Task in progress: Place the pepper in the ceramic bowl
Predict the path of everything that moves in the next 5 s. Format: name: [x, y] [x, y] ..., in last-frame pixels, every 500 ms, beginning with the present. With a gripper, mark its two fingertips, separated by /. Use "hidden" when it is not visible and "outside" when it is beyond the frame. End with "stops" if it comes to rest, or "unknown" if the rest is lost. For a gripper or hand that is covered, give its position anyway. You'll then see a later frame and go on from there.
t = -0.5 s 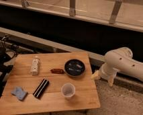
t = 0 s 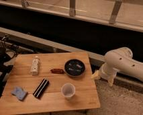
robot's right gripper: [92, 79]/[110, 83] [92, 79]/[110, 83] [92, 79]/[110, 83] [92, 79]/[110, 83] [90, 79]/[107, 83] [87, 79]/[104, 82] [86, 79]/[103, 82] [85, 79]/[102, 82] [84, 80]/[101, 82] [84, 80]/[100, 82] [83, 80]/[99, 82]

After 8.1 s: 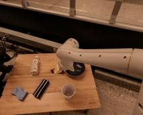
robot's right gripper: [56, 74]/[72, 70] [53, 73]/[69, 68] [52, 73]/[67, 66] [49, 69]/[60, 60] [50, 70]/[60, 60] [50, 70]/[59, 60] [48, 73]/[57, 62] [48, 74]/[57, 63] [48, 73]/[57, 63] [48, 74]/[56, 63] [52, 76]/[60, 66]

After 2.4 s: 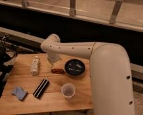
robot's right gripper: [49, 71]/[59, 61] [48, 72]/[58, 62] [48, 74]/[57, 63] [47, 74]/[56, 63] [48, 74]/[56, 63] [52, 75]/[60, 66] [50, 74]/[58, 65] [50, 75]/[58, 66] [51, 75]/[57, 67] [51, 75]/[57, 67] [53, 71]/[55, 69]

